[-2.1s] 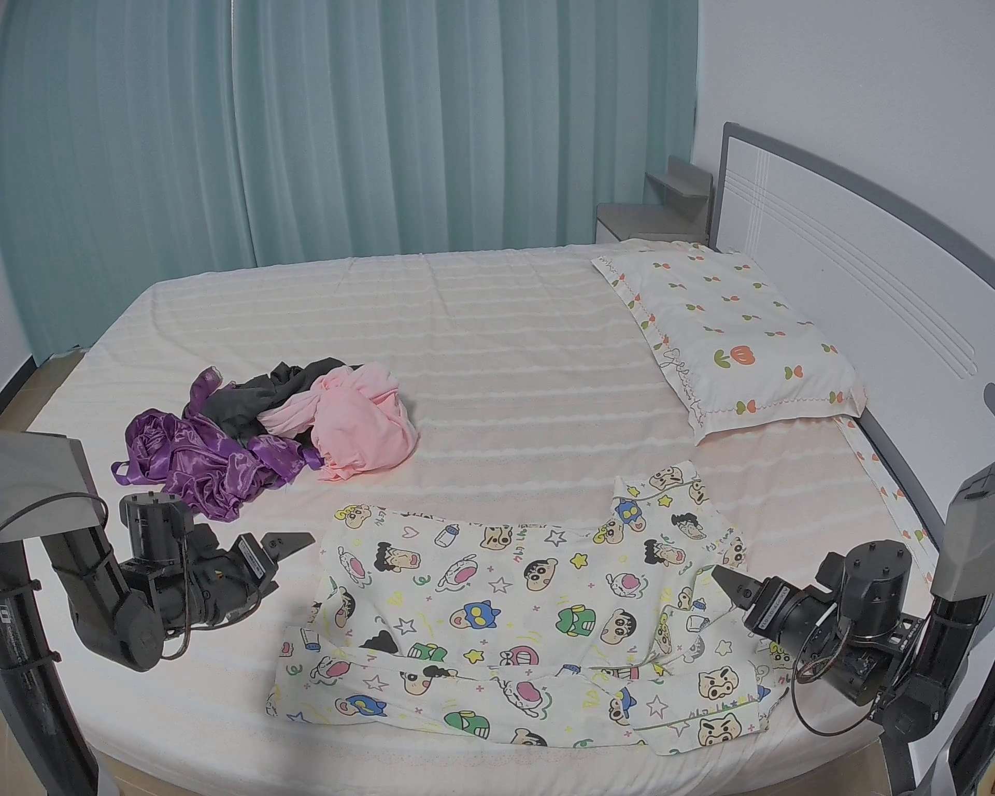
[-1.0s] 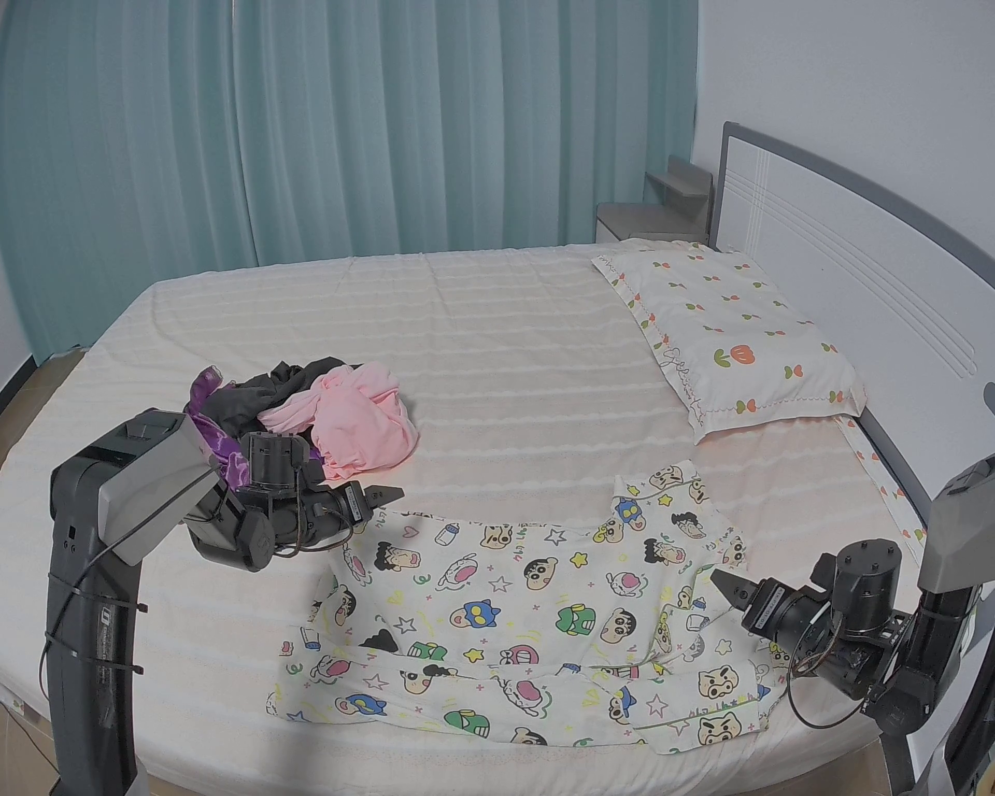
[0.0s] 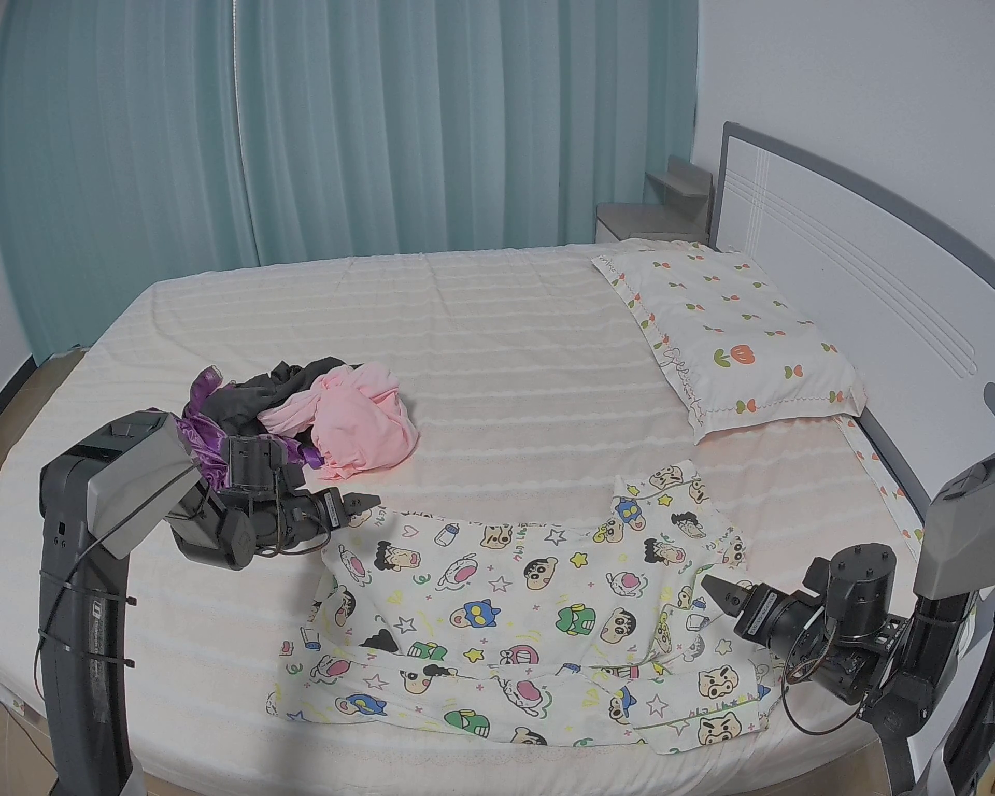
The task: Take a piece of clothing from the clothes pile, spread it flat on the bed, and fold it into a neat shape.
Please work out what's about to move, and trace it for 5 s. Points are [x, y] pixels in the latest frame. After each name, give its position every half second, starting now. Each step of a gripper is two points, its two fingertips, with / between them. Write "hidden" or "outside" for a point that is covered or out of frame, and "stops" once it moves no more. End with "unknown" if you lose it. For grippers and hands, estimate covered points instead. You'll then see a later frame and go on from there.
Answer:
white cartoon-print shirt: [538, 620] [538, 620] [537, 619] [534, 618] [533, 617] [535, 611] [537, 604] [539, 597] [541, 595] [541, 597] [542, 609]
robot's left gripper: [332, 521]/[379, 505] [360, 531]/[379, 525] [357, 514]/[359, 513] [339, 511]/[341, 510] [340, 512]/[342, 511] [343, 512]/[346, 511] [337, 500]/[339, 499] [338, 494]/[341, 493] [341, 491]/[343, 490] [336, 498]/[338, 497] [326, 513]/[328, 512]
robot's right gripper: [708, 579]/[761, 602] [710, 569]/[761, 594] [694, 499]/[745, 525] [681, 472]/[730, 493] [655, 491]/[704, 503] [678, 489]/[681, 490] [691, 463]/[694, 464] [695, 444]/[698, 445] [702, 445]/[704, 445] [715, 457]/[718, 457] [743, 487]/[745, 488]

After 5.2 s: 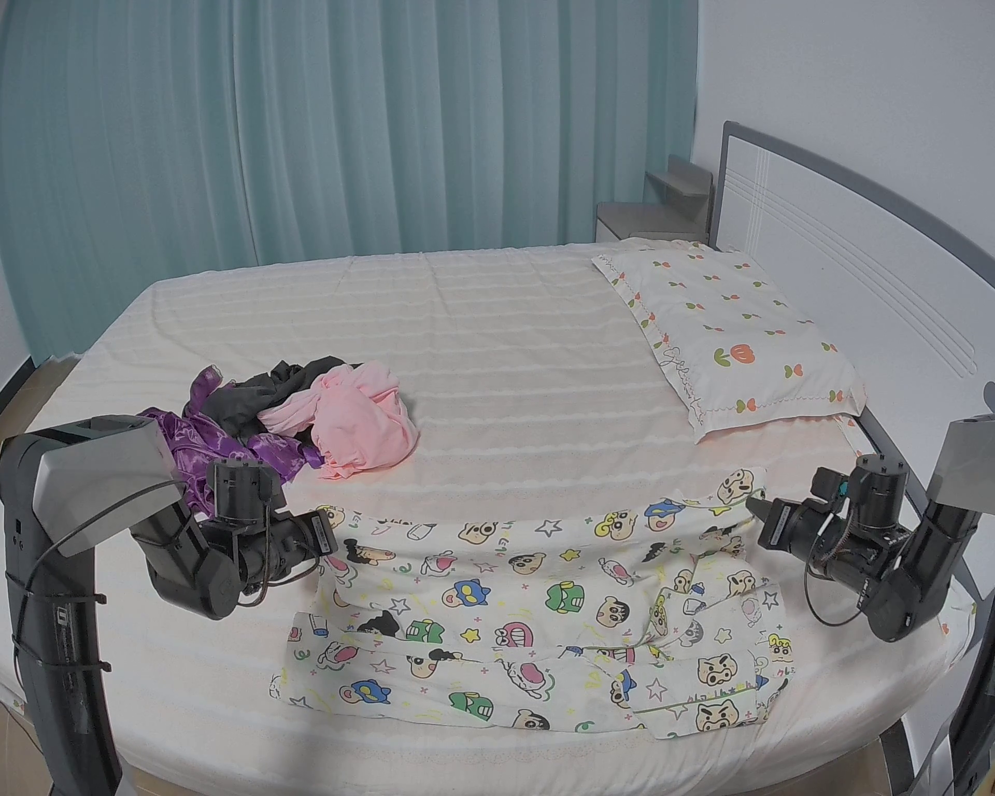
white cartoon-print shirt: [543, 614] [543, 637] [541, 653] stops
robot's left gripper: [320, 529]/[323, 529] [314, 565]/[317, 565] [329, 593]/[332, 593] [294, 610]/[353, 597] [270, 585]/[306, 539] [270, 585]/[301, 536] [274, 590]/[304, 541] stops
robot's right gripper: [754, 505]/[756, 505] [770, 568]/[772, 568] [765, 605]/[767, 604] [750, 618]/[801, 609] [738, 590]/[788, 584] [658, 578]/[712, 567] [644, 591]/[699, 578] [637, 595]/[691, 583] [669, 585]/[672, 585] [660, 583]/[663, 582] [626, 585]/[649, 576]

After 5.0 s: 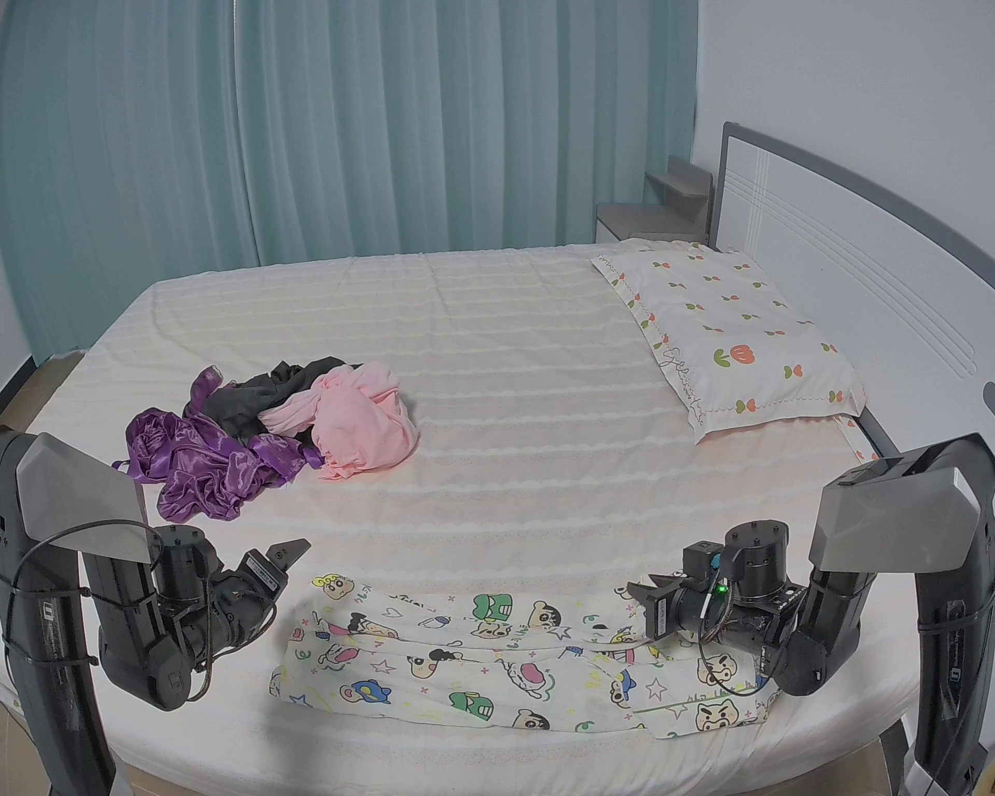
robot's right gripper: [626, 585]/[649, 576] [621, 553]/[681, 546] [687, 583]/[738, 587] [697, 588]/[747, 594] [717, 600]/[721, 601] [733, 586]/[735, 586] [747, 554]/[750, 554] [721, 549]/[755, 555] [733, 559]/[777, 568] [721, 598]/[763, 606] [710, 597]/[748, 606]

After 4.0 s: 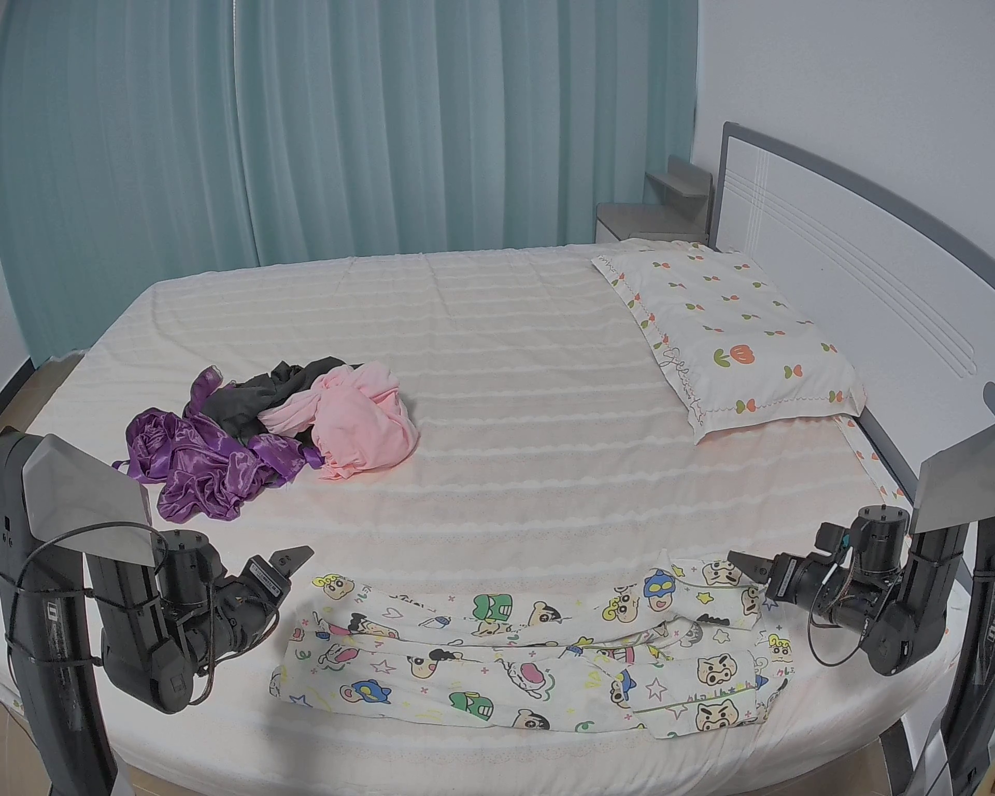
white cartoon-print shirt: [541, 653] [541, 653] [541, 653] [541, 653] [543, 655] [544, 656] [543, 655] [555, 649] [575, 639] [595, 630] [598, 633]
robot's left gripper: [278, 601]/[309, 552] [278, 601]/[310, 552] [278, 601]/[310, 553] [278, 602]/[310, 554] [278, 602]/[310, 554] [278, 602]/[310, 554] [276, 581]/[305, 531] [284, 605]/[322, 565] [291, 604]/[331, 568] [320, 590]/[364, 559] [371, 602]/[418, 574]
robot's right gripper: [733, 559]/[777, 568] [721, 598]/[763, 606] [710, 597]/[748, 606] [737, 600]/[739, 600] [756, 614]/[758, 615] [753, 621]/[766, 624] [756, 599]/[804, 609] [719, 597]/[770, 611] [717, 596]/[769, 611] [709, 600]/[761, 615] [700, 605]/[754, 619]

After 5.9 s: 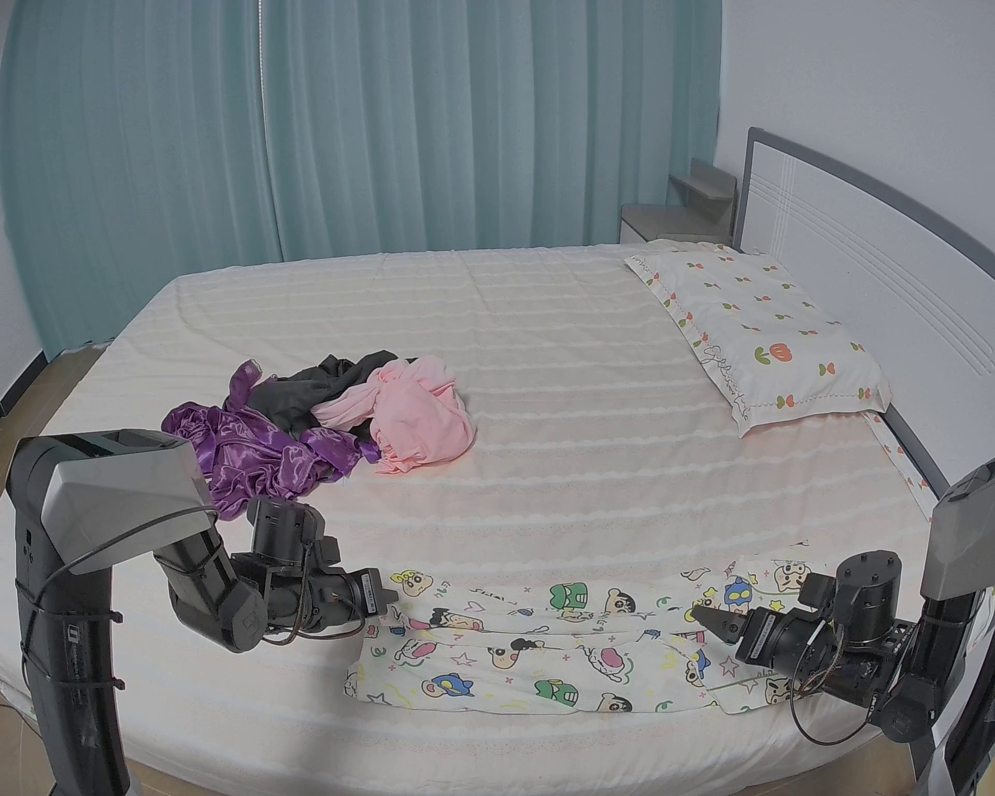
robot's left gripper: [391, 596]/[393, 595] [396, 570]/[399, 569] [397, 570]/[400, 570] [355, 607]/[415, 610] [355, 606]/[415, 609] [330, 637]/[395, 647] [346, 588]/[411, 587] [352, 620]/[418, 626] [317, 624]/[383, 630] [276, 609]/[340, 613] [333, 591]/[397, 585]

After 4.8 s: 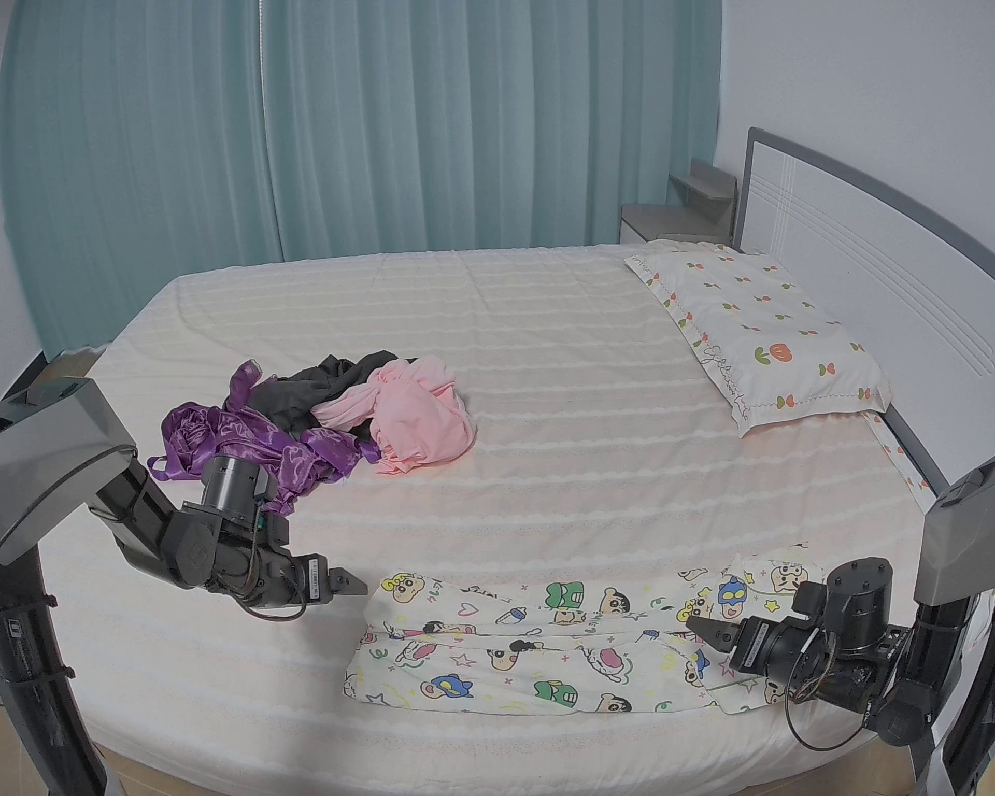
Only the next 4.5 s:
white cartoon-print shirt: [600, 641] [600, 641] [600, 641] [600, 641] [601, 644] [589, 643] [550, 637] [497, 631] [392, 617] [363, 615]
robot's left gripper: [307, 595]/[370, 588] [360, 606]/[423, 604] [370, 622]/[434, 627] [374, 625]/[440, 635] [382, 639]/[438, 650] [403, 638]/[407, 639] [367, 619]/[372, 620] [288, 591]/[292, 591] [163, 557]/[166, 556] [176, 537]/[179, 536]

